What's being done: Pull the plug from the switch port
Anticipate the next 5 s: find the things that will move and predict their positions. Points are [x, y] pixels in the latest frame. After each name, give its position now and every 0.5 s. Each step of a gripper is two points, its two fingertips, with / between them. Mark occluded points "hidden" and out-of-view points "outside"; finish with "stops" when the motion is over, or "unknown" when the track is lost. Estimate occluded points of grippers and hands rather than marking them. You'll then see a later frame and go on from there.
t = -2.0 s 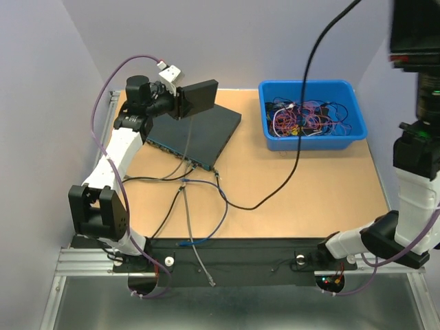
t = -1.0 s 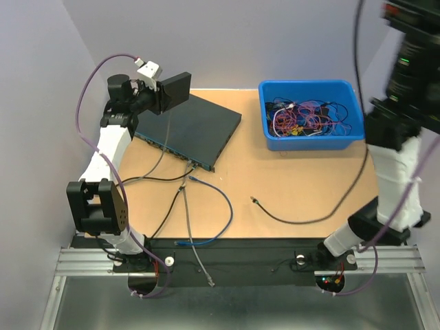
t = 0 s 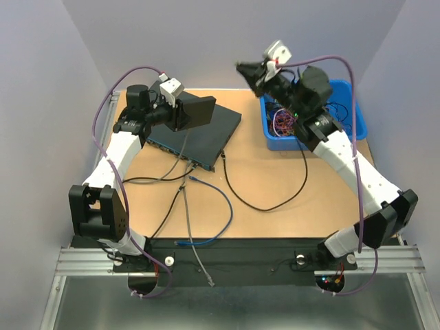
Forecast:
black ethernet cable: [272, 168] [256, 214] [256, 214] [251, 202] [247, 197] [247, 197] [246, 196] [242, 184] [251, 152] [272, 102] [300, 53]
robot's right gripper: [238, 66]/[239, 65] [242, 148]/[242, 147] [244, 136]/[245, 135] [240, 109]/[244, 107] [245, 137]/[267, 130] [268, 195]/[291, 194] [282, 198]/[283, 198] [279, 190]/[279, 190] [285, 138]/[285, 138] [319, 60]/[319, 60] [361, 17]/[361, 17]

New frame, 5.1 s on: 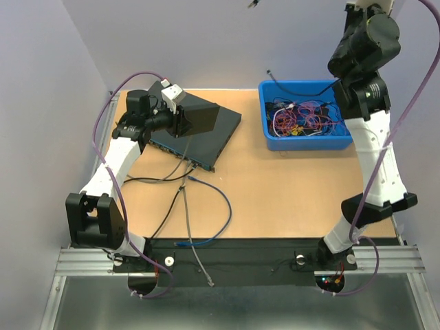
small black network switch: [199, 120] [199, 120] [204, 124] [210, 125] [212, 113] [213, 104] [214, 97] stops
black ethernet cable: [306, 45] [311, 86] [329, 82] [329, 90] [328, 95] stops
gray ethernet cable: [170, 168] [170, 168] [173, 169] [177, 168] [179, 163] [181, 160] [183, 158] stops
robot's left gripper: [192, 121]/[196, 125] [192, 121]/[196, 125] [198, 123]/[202, 127] [205, 123]/[208, 127] [205, 113]/[209, 117] [206, 105]/[210, 109] [208, 99]/[212, 103] [209, 99]/[212, 103] [209, 99]/[213, 103] [209, 98]/[213, 102] [210, 95]/[214, 99]
robot's right gripper: [378, 7]/[378, 7] [343, 87]/[343, 87] [322, 121]/[328, 121] [314, 111]/[340, 111] [242, 138]/[258, 130] [215, 135]/[220, 124] [208, 124]/[212, 118] [203, 121]/[205, 118] [206, 121]/[207, 119] [209, 118]/[210, 116] [207, 112]/[207, 111]

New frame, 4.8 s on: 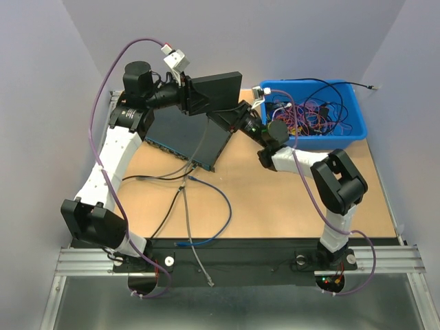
small black network switch: [215, 93] [216, 98] [209, 89] [186, 80] [173, 80] [174, 86] [174, 85] [178, 89] [178, 99] [175, 110] [174, 115]
gray ethernet cable: [184, 155] [187, 160] [187, 170] [235, 103] hidden [322, 100] [328, 114] [330, 120] stops
robot's left gripper: [210, 95]/[214, 99] [209, 97]/[214, 101] [200, 86]/[204, 90] [183, 83]/[188, 87] [165, 78]/[170, 82] [168, 88]/[173, 92] [168, 86]/[173, 90] [174, 92]/[179, 96] [174, 101]/[179, 104] [167, 112]/[172, 114] [169, 117]/[174, 119]
robot's right gripper: [207, 112]/[207, 111] [207, 116]/[207, 116] [210, 132]/[210, 132] [223, 86]/[223, 86] outside [317, 29]/[317, 28] [292, 68]/[293, 68] [279, 87]/[300, 81] [213, 125]/[234, 114] [208, 189]/[224, 177] [216, 197]/[224, 191]

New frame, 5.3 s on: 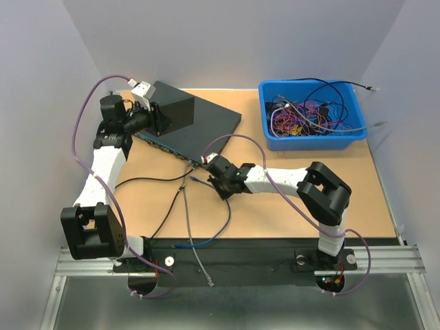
small black network switch: [175, 115] [175, 115] [184, 118] [230, 160] [238, 177] [247, 182] [251, 173] [249, 172] [244, 173] [239, 174] [240, 180]
blue ethernet cable: [209, 215] [227, 158] [342, 45] [344, 107] stops
robot's left gripper: [170, 117]/[175, 119] [170, 117]/[175, 119] [179, 119]/[183, 122] [223, 158]/[225, 162] [237, 184]/[238, 187] [242, 183]/[243, 185] [247, 171]/[249, 173] [247, 171]/[249, 174] [238, 177]/[239, 181] [237, 173]/[237, 178] [237, 178]/[237, 183]
robot's right gripper: [222, 194]/[222, 194] [238, 137]/[238, 137] [346, 52]/[346, 52] [328, 103]/[348, 105] [323, 106]/[346, 108] [317, 99]/[341, 104] [275, 119]/[299, 118] [259, 175]/[274, 174] [262, 173]/[275, 171] [254, 174]/[262, 162] [241, 180]/[247, 168]

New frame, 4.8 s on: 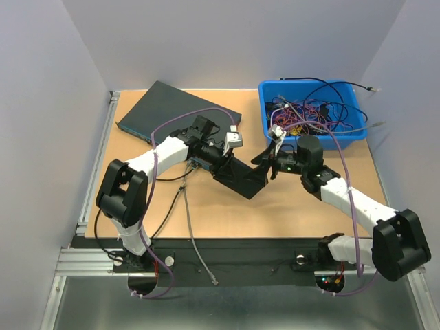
small black network switch: [240, 178] [239, 183] [241, 184] [239, 195] [238, 190] stops
robot's left gripper: [237, 177]/[237, 181] [236, 181]/[236, 186] [231, 164]/[235, 180] [204, 140]/[215, 155] [193, 150]/[204, 164] [185, 161]/[193, 171] [176, 160]/[185, 169] [162, 142]/[175, 152] [165, 135]/[178, 144] [168, 136]/[181, 145] [170, 137]/[182, 145]
robot's right gripper: [242, 177]/[249, 163] [241, 180]/[242, 177] [242, 184]/[244, 181] [240, 190]/[243, 190] [241, 185]/[248, 186] [240, 181]/[252, 179] [211, 169]/[219, 173] [190, 166]/[196, 174] [194, 162]/[198, 169] stops

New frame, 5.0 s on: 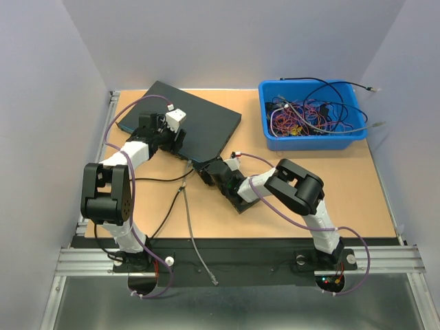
black ethernet cable: [140, 212] [140, 212] [140, 212] [140, 212] [137, 212] [133, 209] [133, 209] [132, 208] [127, 200] [129, 190] [130, 181]
robot's left gripper: [170, 137]/[182, 145] [173, 141]/[186, 154] [175, 140]/[187, 155] [175, 140]/[187, 155] [174, 141]/[186, 155] [175, 141]/[186, 155] [166, 144]/[178, 159] [156, 168]/[167, 183] [155, 174]/[155, 174] [150, 170]/[150, 170] [153, 129]/[153, 129]
robot's right gripper: [195, 163]/[197, 166] [196, 165]/[196, 165] [194, 168]/[194, 168] [194, 168]/[194, 168] [191, 169]/[191, 169] [189, 159]/[192, 163] [194, 159]/[196, 164] [196, 162]/[200, 166] [197, 163]/[200, 167] [201, 160]/[206, 163] [177, 157]/[188, 151]

